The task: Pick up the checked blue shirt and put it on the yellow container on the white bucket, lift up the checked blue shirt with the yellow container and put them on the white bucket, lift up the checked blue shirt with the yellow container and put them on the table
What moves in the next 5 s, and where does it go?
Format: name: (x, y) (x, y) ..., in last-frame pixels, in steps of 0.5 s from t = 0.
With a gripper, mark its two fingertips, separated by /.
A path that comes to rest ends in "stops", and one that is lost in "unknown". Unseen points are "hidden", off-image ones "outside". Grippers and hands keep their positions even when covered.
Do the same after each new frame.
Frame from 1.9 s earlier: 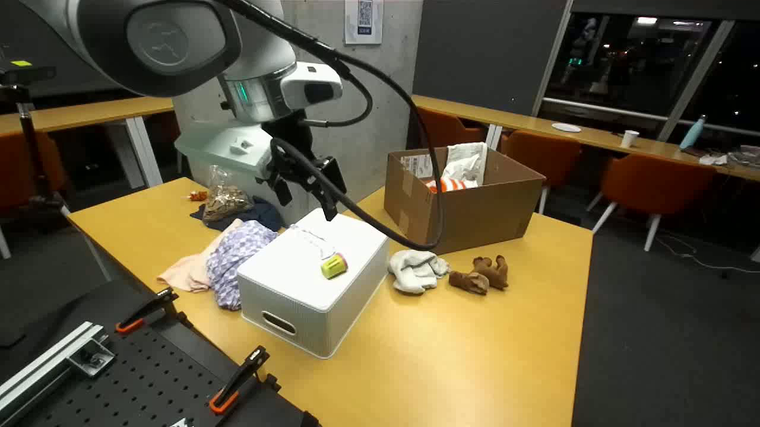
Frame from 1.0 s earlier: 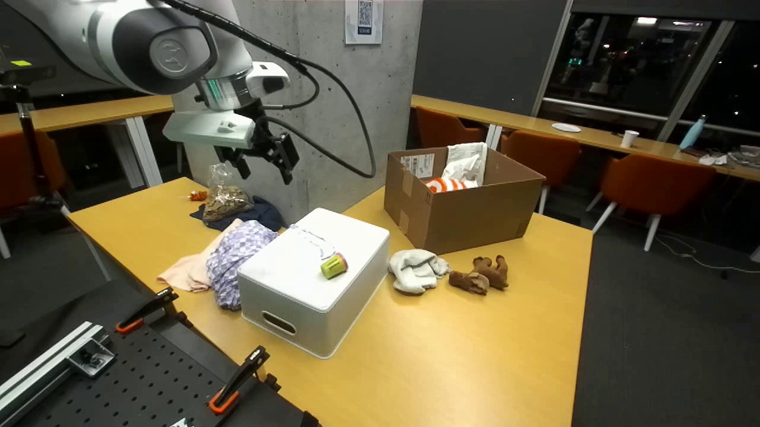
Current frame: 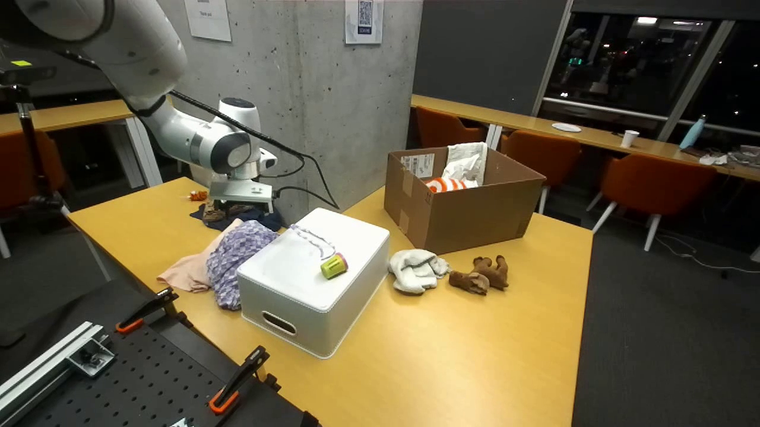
checked blue shirt: (245, 263) (245, 263) (245, 263) (247, 256) (270, 221) (300, 196) (310, 222) (315, 252) (316, 266) stops
gripper: (263, 222)/(231, 221) (253, 242)/(226, 241) (249, 242)/(240, 242) (250, 224)/(248, 224) (278, 183)/(277, 183) (313, 160)/(311, 160) (328, 188)/(327, 188) (331, 244)/(329, 243) (326, 252)/(308, 241) (319, 258)/(292, 242) (328, 287)/(302, 267)

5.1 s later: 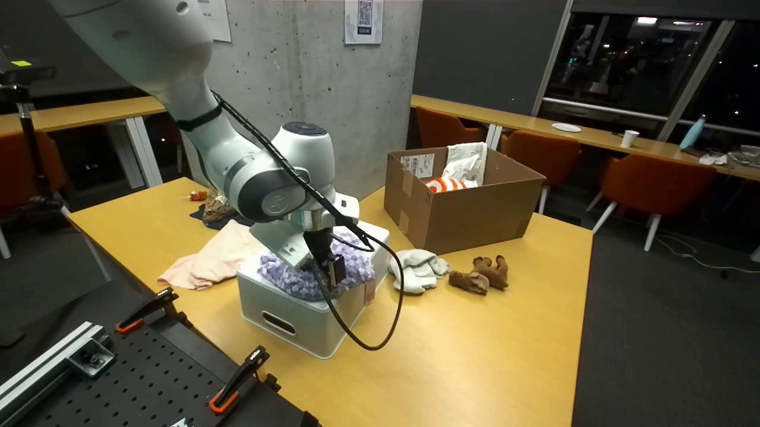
checked blue shirt: (316, 266) (318, 261) (321, 257) (320, 252) (321, 250) (323, 250) (325, 251) (325, 252) (325, 253) (324, 253) (322, 247)
gripper: (332, 288)/(306, 268) (353, 286)/(328, 267) (353, 281)/(334, 268) (345, 264)/(340, 261) (342, 246)/(331, 241) (358, 243)/(333, 233) (371, 244)/(344, 234) (369, 251)/(343, 241) (366, 257)/(339, 246) (359, 259)/(342, 252) (357, 253)/(342, 247)

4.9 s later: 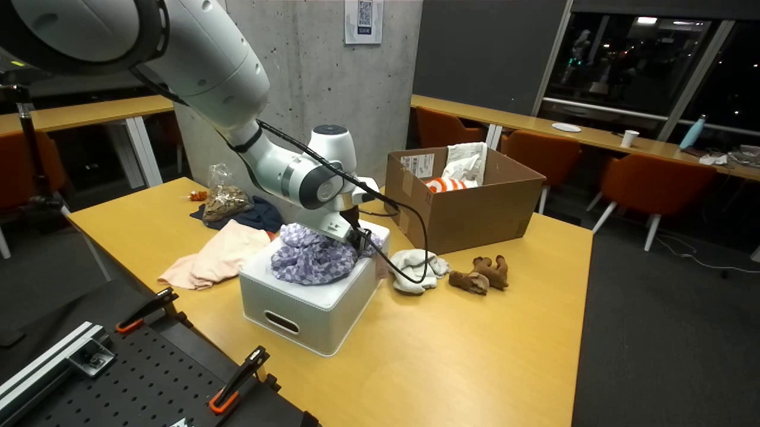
checked blue shirt: (323, 253) (319, 230) (323, 179) (314, 170) (307, 168) (312, 210) (318, 247) (321, 247) stops
gripper: (358, 256)/(342, 250) (349, 214)/(333, 211) (342, 154)/(324, 154) (338, 114)/(318, 114) (328, 139)/(307, 134) (332, 189)/(312, 180) (342, 231)/(324, 222) (346, 229)/(317, 216) (333, 222)/(302, 211) (328, 238)/(301, 227) (323, 238)/(313, 234)

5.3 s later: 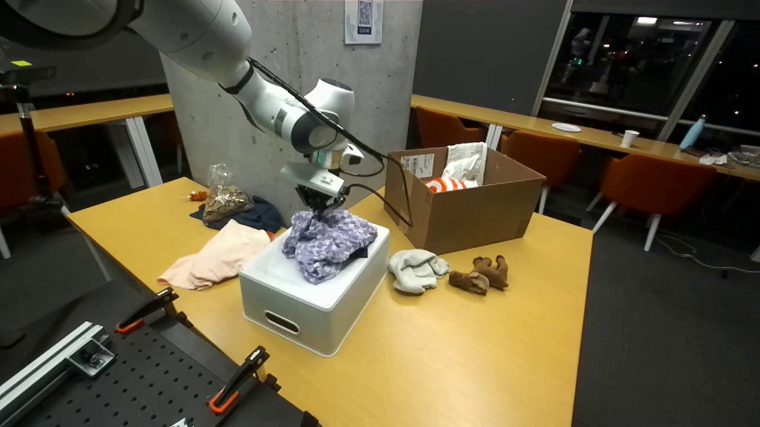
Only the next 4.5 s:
checked blue shirt: (327, 243) (333, 221) (340, 195) (383, 245) (405, 303) (401, 326) (389, 348) (387, 361) stops
small yellow container: hidden hidden (359, 254) hidden hidden (368, 329) hidden hidden hidden hidden
gripper: (319, 221)/(317, 221) (324, 168)/(323, 167) (354, 103)/(352, 102) (413, 148)/(411, 147) (420, 198)/(418, 197) (402, 234)/(400, 232) (389, 282)/(388, 280) (409, 343)/(404, 335) (399, 321)/(383, 297) (386, 280)/(364, 257)

